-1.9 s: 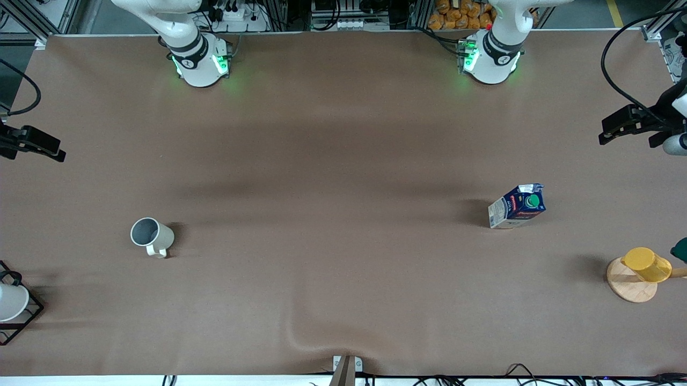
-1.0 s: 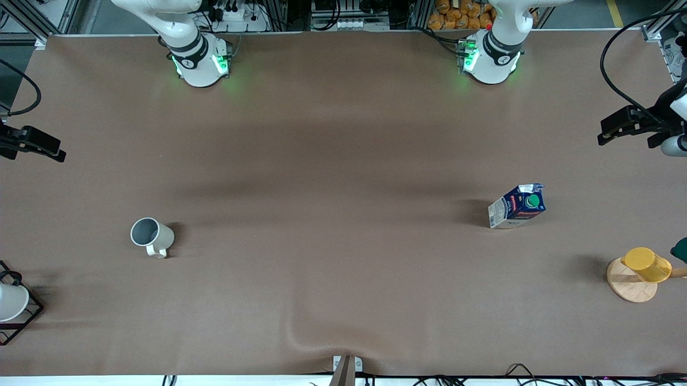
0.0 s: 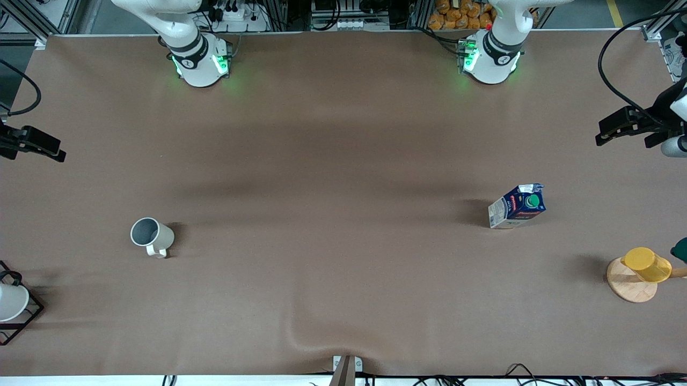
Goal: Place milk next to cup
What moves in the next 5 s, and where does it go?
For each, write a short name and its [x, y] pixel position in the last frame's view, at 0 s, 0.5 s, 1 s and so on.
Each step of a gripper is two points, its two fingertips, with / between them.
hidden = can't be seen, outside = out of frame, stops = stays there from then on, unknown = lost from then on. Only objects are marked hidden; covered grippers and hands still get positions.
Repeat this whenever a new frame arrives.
blue and white milk carton: [517, 206] [517, 206] [517, 206] [517, 206] [517, 206] [517, 206] [517, 206] [517, 207] [523, 209] [529, 206] [533, 202]
robot's left gripper: [599, 142]/[644, 144] [593, 153]/[635, 153] [575, 175]/[613, 174] [547, 193]/[582, 192] [521, 201]/[553, 199] [517, 200]/[548, 198] [512, 203]/[542, 200] [515, 204]/[536, 202] [524, 208]/[540, 206] [531, 204]/[548, 201] [539, 200]/[557, 197]

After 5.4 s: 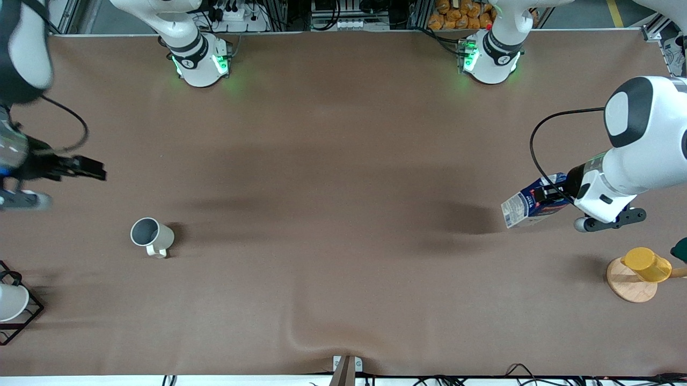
light grey mug: [152, 236] [152, 236] [152, 236] [154, 239] [157, 243] [209, 248] [291, 241] [347, 225] [366, 215] [368, 208] [366, 202]
robot's right gripper: [63, 177]/[104, 177] [97, 228]/[132, 228] [112, 234]/[142, 235] [138, 231]/[152, 231] [136, 239]/[138, 239] [195, 250]/[197, 250] [286, 236]/[288, 236] [337, 219]/[339, 220] [360, 206]/[361, 207] [355, 207]/[356, 208] [357, 192]/[358, 193]

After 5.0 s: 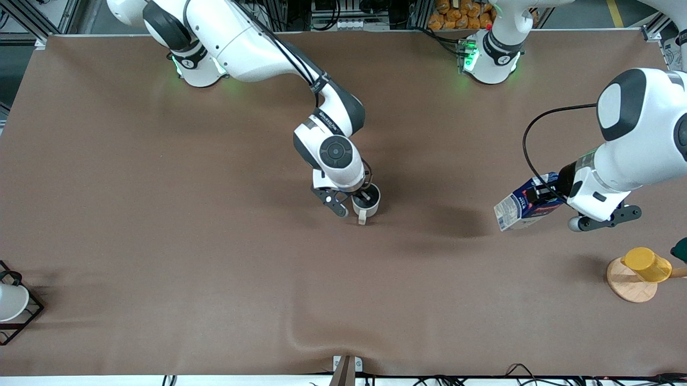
blue and white milk carton: [527, 202] [523, 200] [499, 187] [457, 172] [405, 156] [365, 146] [365, 155] [366, 161] [367, 164] hidden hidden
robot's left gripper: [530, 199]/[548, 195] [525, 197]/[544, 192] [506, 185]/[525, 180] [451, 161]/[470, 157] [395, 138]/[413, 134] [353, 133]/[370, 130] [357, 146]/[373, 143] [355, 151]/[371, 149] [358, 156]/[374, 154] [360, 159]/[376, 157] [360, 163]/[376, 161]
robot's right gripper: [357, 192]/[358, 193] [355, 186]/[367, 197] [313, 183]/[341, 199] [203, 193]/[237, 202] [122, 179]/[160, 179] [67, 171]/[107, 169] [37, 153]/[82, 151] [26, 150]/[70, 150] [19, 149]/[64, 149] [15, 133]/[61, 133] [32, 132]/[76, 132]

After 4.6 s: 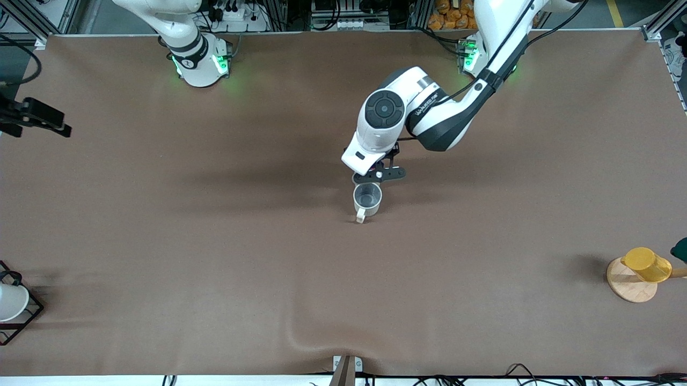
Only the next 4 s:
robot's left gripper: [361, 161]/[377, 159] [361, 164]/[377, 162] [358, 165]/[379, 162] [353, 167]/[383, 164] [401, 176]/[436, 168] [462, 182]/[499, 169] [499, 179]/[540, 169] [552, 164]/[592, 161] [587, 145]/[631, 143]
robot's right gripper: [24, 133]/[70, 133] [34, 131]/[78, 131] [36, 135]/[79, 144] [32, 139]/[76, 145] [26, 135]/[71, 138] [24, 134]/[69, 136] [12, 127]/[60, 130] [16, 127]/[61, 129] [20, 128]/[66, 129]

